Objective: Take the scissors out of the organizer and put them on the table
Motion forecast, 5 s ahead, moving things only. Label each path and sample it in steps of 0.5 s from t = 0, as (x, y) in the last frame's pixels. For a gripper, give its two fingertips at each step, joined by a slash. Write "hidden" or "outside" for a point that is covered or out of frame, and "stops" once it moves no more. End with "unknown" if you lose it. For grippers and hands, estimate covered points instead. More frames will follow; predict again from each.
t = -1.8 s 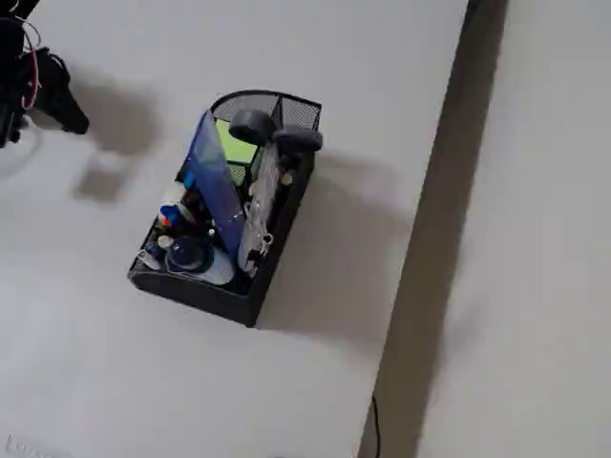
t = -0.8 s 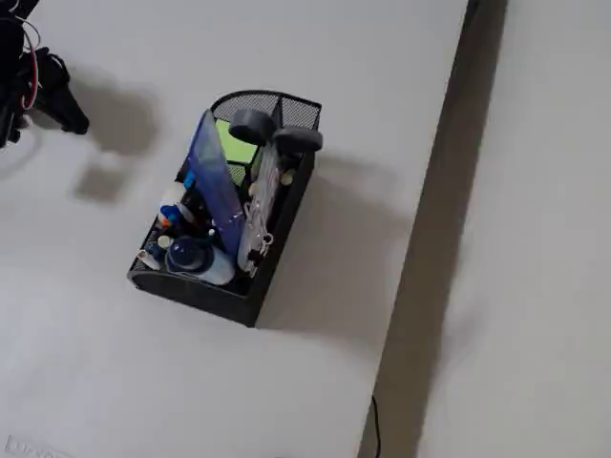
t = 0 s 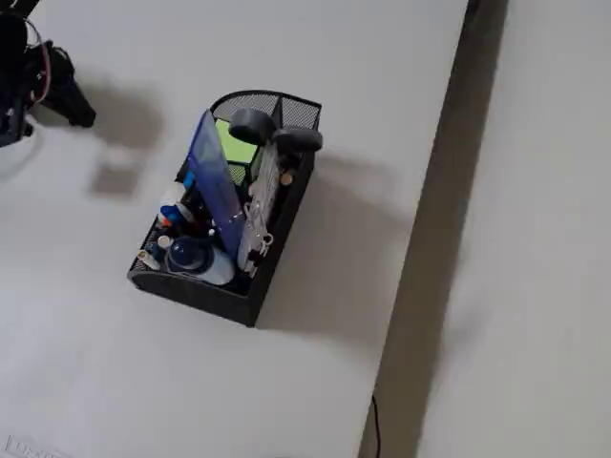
gray-handled scissors: (273, 139) (273, 139) (273, 139) (272, 137) (270, 131) (269, 125) (216, 118) (151, 110) (86, 103) (94, 132) (114, 163)
black robot gripper: (88, 126)/(94, 119) (109, 116)/(121, 97) (157, 115)/(183, 58) (197, 122)/(228, 46) (213, 134)/(235, 81) (229, 147)/(241, 115) (189, 139)/(199, 116) (136, 125)/(146, 108) (83, 112)/(92, 101) (69, 142)/(78, 134) (70, 163)/(78, 156)

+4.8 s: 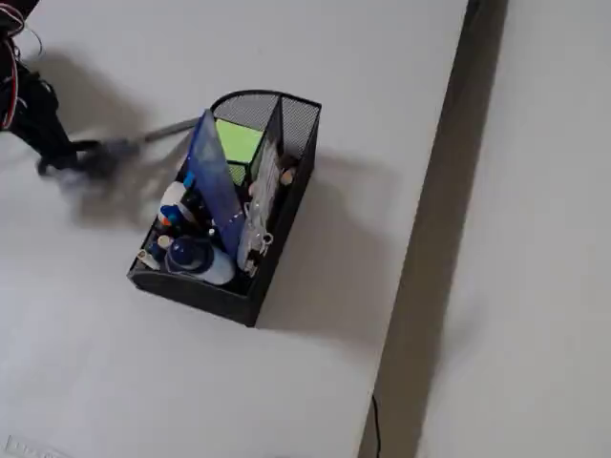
gray-handled scissors: (111, 156) (118, 174) (126, 192) stops
black robot gripper: (67, 167)/(75, 159) (74, 158)/(82, 151) (81, 149)/(88, 143) (88, 136)/(93, 130) stops

